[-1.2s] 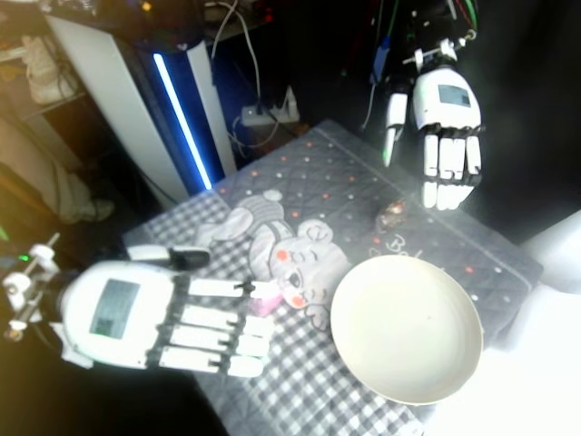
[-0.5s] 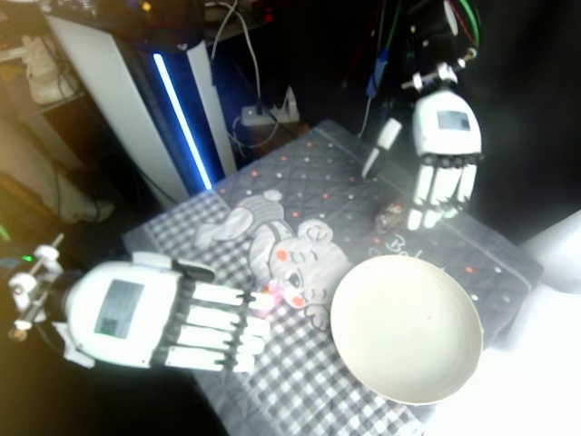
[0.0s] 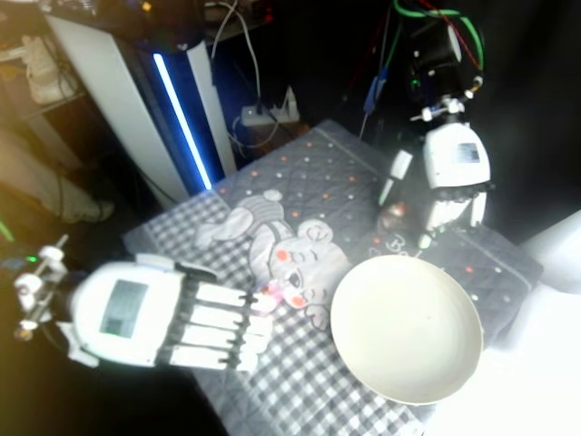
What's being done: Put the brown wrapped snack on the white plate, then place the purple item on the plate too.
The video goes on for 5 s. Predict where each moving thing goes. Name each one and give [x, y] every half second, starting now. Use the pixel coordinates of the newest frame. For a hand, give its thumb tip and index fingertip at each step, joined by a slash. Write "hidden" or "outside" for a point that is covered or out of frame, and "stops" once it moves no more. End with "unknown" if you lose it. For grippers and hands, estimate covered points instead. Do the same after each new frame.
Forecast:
brown wrapped snack: [390, 217] [403, 222] [415, 247] [394, 296] [376, 313] [376, 313] [376, 313] [376, 313] [376, 313] hidden hidden
left robot hand: [219, 277]/[274, 303] [220, 279]/[275, 304] [222, 283]/[276, 305] [223, 277]/[280, 300] [241, 260]/[305, 270] [266, 252]/[331, 247] [266, 287]/[312, 292] [271, 298]/[305, 304] [313, 302]/[340, 306] [390, 275]/[462, 281] [390, 248]/[518, 271]
right robot hand: [380, 203]/[423, 245] [395, 209]/[426, 241] [409, 231]/[437, 263] [398, 249]/[460, 307] [380, 209]/[457, 266] [369, 155]/[439, 191] [369, 145]/[440, 178] [366, 150]/[432, 187] [363, 155]/[426, 195] [362, 151]/[427, 190] [361, 145]/[428, 182]

